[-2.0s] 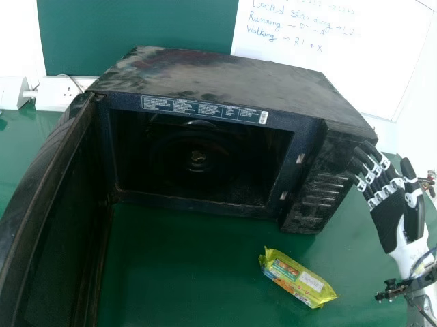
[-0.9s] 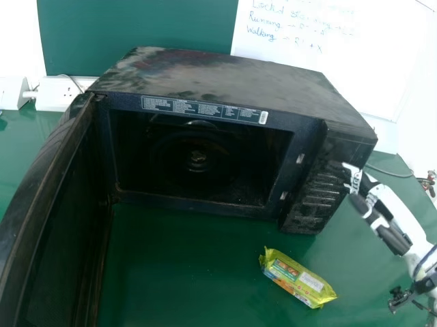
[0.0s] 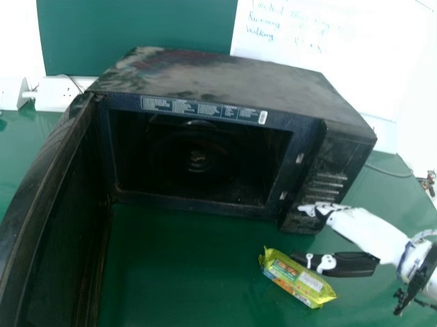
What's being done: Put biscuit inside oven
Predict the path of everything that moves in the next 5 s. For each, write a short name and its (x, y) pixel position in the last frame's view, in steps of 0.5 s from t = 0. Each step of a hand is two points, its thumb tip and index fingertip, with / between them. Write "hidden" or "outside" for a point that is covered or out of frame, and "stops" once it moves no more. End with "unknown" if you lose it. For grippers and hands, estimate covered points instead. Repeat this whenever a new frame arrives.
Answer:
green biscuit packet: (297, 278) (297, 278) (297, 278) (297, 278) (299, 275) (298, 278) (290, 286) (282, 283) (277, 281) (279, 281) (281, 280)
right robot hand: (291, 255)/(287, 211) (283, 276)/(281, 232) (286, 283)/(285, 242) (290, 294)/(290, 255) (294, 299)/(297, 263) (297, 296)/(304, 262) (294, 290)/(302, 257) (286, 285)/(297, 252) (281, 281)/(292, 247) (283, 279)/(293, 242) (286, 276)/(293, 237)

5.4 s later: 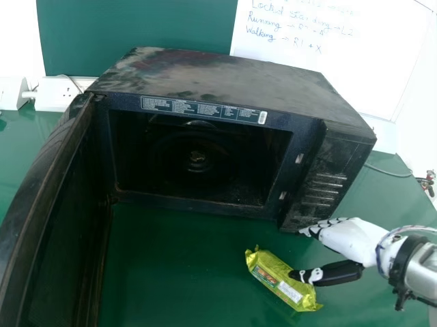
green biscuit packet: (282, 280) (282, 280) (282, 280) (282, 280) (282, 280) (281, 281) (281, 281) (285, 275) (286, 271) (285, 268) (272, 256)
right robot hand: (289, 275)/(294, 234) (283, 279)/(289, 240) (276, 284)/(284, 247) (271, 288)/(280, 249) (269, 293)/(276, 255) (270, 299)/(280, 263) (269, 297)/(280, 262) (267, 286)/(284, 258) (267, 278)/(285, 254) (267, 271)/(286, 251) (254, 260)/(274, 237)

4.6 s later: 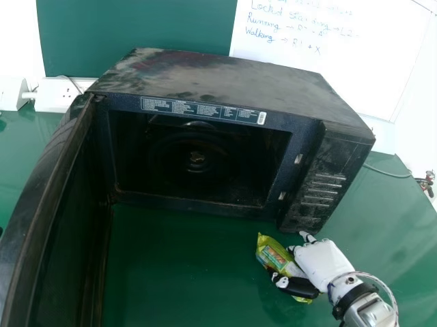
green biscuit packet: (285, 267) (269, 253) (252, 232) (228, 214) (203, 189) (202, 167) (207, 155) (213, 154) stops
right robot hand: (267, 270)/(286, 251) (251, 258)/(270, 234) (234, 238)/(255, 212) (211, 221)/(231, 193) (184, 194)/(207, 169) (183, 168)/(206, 148) (189, 153)/(212, 137) (196, 150)/(220, 137) (200, 154)/(224, 142) stops

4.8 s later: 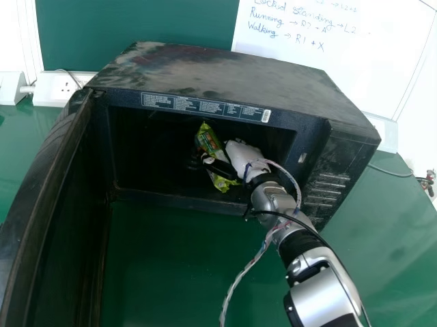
green biscuit packet: (215, 157) (213, 156) (203, 162) (196, 167) (195, 168) (196, 168) (204, 171) (211, 174) (204, 171) (199, 171) (199, 171)
black microwave oven door: (56, 230) (56, 230) (56, 230) (56, 230) (56, 230) (56, 230) (63, 230) (70, 229) (63, 230) (59, 231) (59, 231)
right robot hand: (199, 153)/(223, 143) (196, 150)/(220, 137) (193, 150)/(217, 130) (193, 149)/(216, 125) (199, 144)/(222, 120) (202, 135)/(226, 112) (208, 145)/(227, 118) (218, 168)/(229, 133) (233, 193)/(247, 152) (255, 216)/(267, 168) (300, 203)/(292, 169)

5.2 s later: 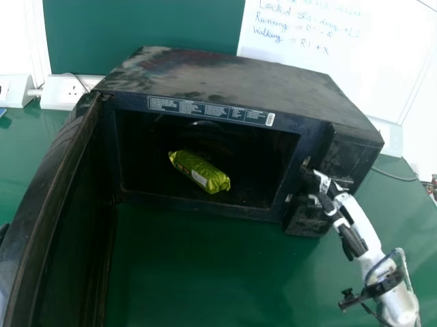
black microwave oven door: (59, 231) (59, 231) (59, 231) (59, 231) (64, 232) (79, 235) (87, 235) (98, 236) (114, 235) (144, 230) (170, 221)
right robot hand: (320, 195)/(302, 168) (385, 174)/(332, 171) (391, 181)/(343, 183) (394, 175)/(356, 175) (398, 173)/(359, 176) (396, 171)/(360, 177) (396, 169)/(360, 175) (397, 168)/(360, 174) (399, 166)/(360, 173) (396, 167)/(360, 172) (392, 169)/(360, 173)
left robot hand: (0, 298)/(10, 225) (0, 296)/(8, 222) (0, 296)/(6, 222) (0, 305)/(6, 231) (0, 312)/(19, 232) (2, 322)/(41, 235) (11, 325)/(56, 244) (25, 326)/(74, 252) (46, 326)/(95, 258) (77, 326)/(124, 256) (101, 319)/(144, 244)

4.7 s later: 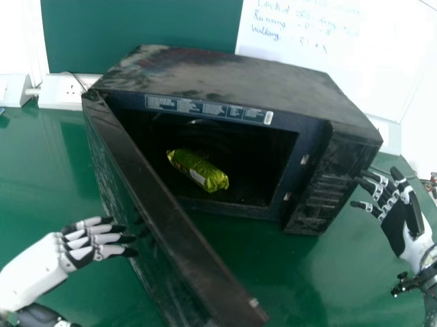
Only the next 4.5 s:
black microwave oven door: (160, 227) (176, 217) (193, 208) (199, 201) (205, 193) (207, 186) (208, 176) (206, 168) (204, 163) (202, 159)
right robot hand: (393, 168)/(361, 172) (392, 169)/(360, 173) (390, 171)/(359, 174) (392, 179)/(361, 172) (392, 181)/(362, 170) (386, 176)/(362, 170) stops
left robot hand: (92, 326)/(137, 253) (108, 314)/(149, 239) (123, 301)/(161, 225) (149, 307)/(185, 239) (171, 311)/(206, 252) (183, 302)/(214, 250) (203, 284)/(229, 239) (216, 271)/(238, 229) (222, 261)/(242, 220) (227, 253)/(244, 213)

